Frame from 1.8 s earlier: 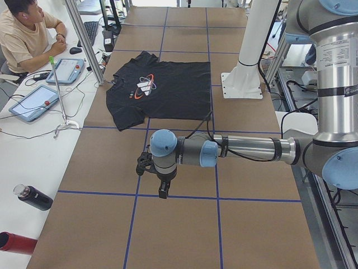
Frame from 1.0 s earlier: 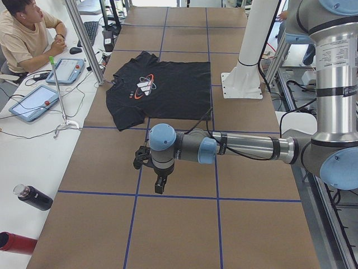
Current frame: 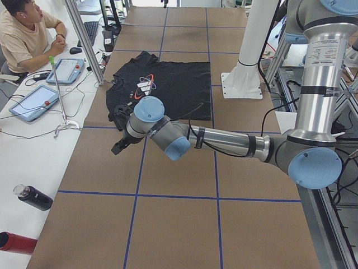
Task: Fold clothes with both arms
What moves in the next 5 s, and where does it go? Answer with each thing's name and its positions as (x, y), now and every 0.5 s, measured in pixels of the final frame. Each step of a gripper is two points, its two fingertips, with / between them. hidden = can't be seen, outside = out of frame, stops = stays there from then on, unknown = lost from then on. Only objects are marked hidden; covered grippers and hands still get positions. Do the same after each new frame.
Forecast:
robot's left gripper: (117, 151)/(133, 139) (109, 140)/(124, 128) (113, 136)/(127, 125) stops
robot's right gripper: (165, 8)/(162, 3) (153, 28)/(152, 22) (146, 44)/(145, 38) (144, 51)/(144, 46) (144, 53)/(144, 49) (143, 54)/(143, 51) (143, 52)/(143, 52) (142, 49)/(142, 49) (139, 59)/(139, 58) (138, 67)/(138, 67) (139, 71)/(139, 71)

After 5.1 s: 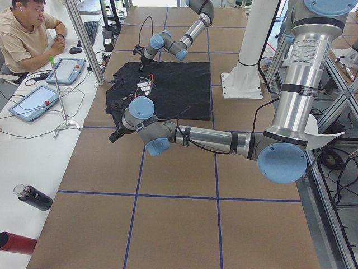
robot's left gripper: (114, 139)/(129, 127) (108, 131)/(121, 120) (107, 123)/(115, 112) (112, 127)/(117, 115) (114, 130)/(118, 121) (117, 130)/(120, 123) (118, 130)/(120, 125) (119, 124)/(119, 123) (119, 110)/(119, 110) (125, 96)/(125, 96) (127, 92)/(127, 92)
robot's right gripper: (139, 72)/(140, 71) (136, 67)/(139, 62) (141, 50)/(144, 43) (149, 37)/(149, 31) stops

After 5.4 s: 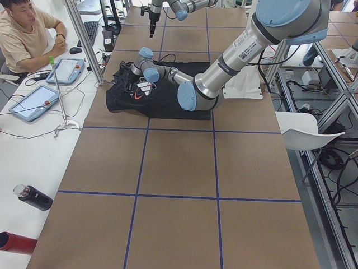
robot's left gripper: (125, 93)/(125, 93) (123, 93)/(124, 91) (133, 94)/(137, 85) (151, 93)/(156, 82) (177, 104)/(182, 92) (199, 115)/(200, 103) (205, 120)/(205, 110) (207, 119)/(207, 113) (209, 119)/(209, 114) (209, 119)/(209, 115) (209, 119)/(209, 118)
robot's right gripper: (151, 37)/(151, 31) (152, 38)/(151, 31) (154, 38)/(154, 32) (173, 42)/(173, 36) (195, 46)/(195, 40) (203, 47)/(203, 42) stops

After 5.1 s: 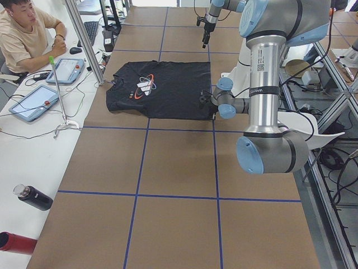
black printed T-shirt: (160, 89) (160, 89) (160, 89) (160, 89) (160, 89) (160, 89) (160, 89) (160, 89) (160, 89) (162, 86) (172, 82)
robot's left gripper: (209, 118)/(209, 118) (209, 117)/(209, 117) (208, 116)/(208, 116) (207, 115)/(207, 115) (206, 115)/(206, 115) (206, 115)/(206, 115) (206, 115)/(206, 115) (206, 114)/(206, 114) (206, 114)/(206, 114) (206, 110)/(206, 110) (220, 89)/(220, 89)
robot's right gripper: (204, 48)/(204, 42) (205, 49)/(205, 43) (210, 56)/(210, 49) (212, 63)/(212, 57) (211, 63)/(211, 59) (211, 64)/(211, 60) (210, 64)/(210, 61) (209, 64)/(209, 61) (209, 63)/(209, 62) (207, 58)/(207, 58) (220, 43)/(220, 43)

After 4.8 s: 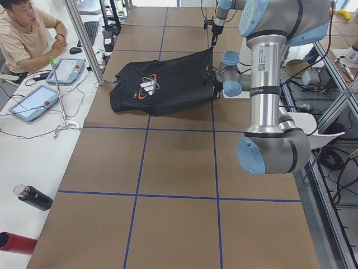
black printed T-shirt: (163, 85) (175, 82) (175, 84) (176, 85) (172, 85) (168, 84) (166, 84) stops
robot's left gripper: (213, 98)/(213, 98) (228, 81)/(228, 81) (221, 87)/(221, 87) (190, 88)/(190, 88) (165, 79)/(165, 79) (150, 85)/(150, 84) (141, 95)/(141, 95) (138, 106)/(138, 106) (138, 106)/(139, 105) (140, 101)/(143, 92) (156, 106)/(161, 94)
robot's right gripper: (211, 50)/(211, 50) (232, 36)/(232, 36) (218, 36)/(218, 36) (198, 36)/(198, 36) (181, 35)/(181, 35) (169, 37)/(169, 37) (161, 43)/(161, 43) (159, 50)/(159, 50) (159, 51)/(159, 51) (156, 50)/(159, 45) (158, 48)/(161, 41)

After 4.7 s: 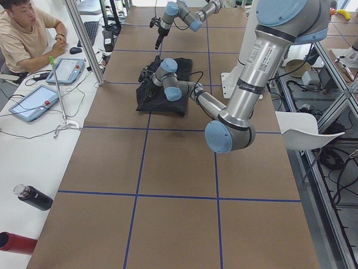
black printed T-shirt: (164, 86) (164, 86) (164, 86) (164, 86) (164, 86) (163, 88) (159, 96) (153, 100) (147, 103) stops
robot's left gripper: (145, 102)/(149, 92) (162, 108)/(167, 97) (178, 115)/(183, 104) (183, 114)/(186, 106) (184, 112)/(185, 109) (181, 115)/(181, 114) (156, 126)/(156, 126) (120, 129)/(120, 129) (108, 125)/(109, 124) (108, 126)/(116, 119) (111, 125)/(120, 116)
robot's right gripper: (157, 49)/(160, 43) (158, 48)/(161, 41) (159, 48)/(162, 42) (159, 49)/(162, 42) (159, 49)/(162, 42) (160, 50)/(163, 44) (162, 53)/(164, 46) (163, 54)/(165, 47) (163, 55)/(166, 48) (160, 63)/(164, 57) (161, 75)/(165, 70)

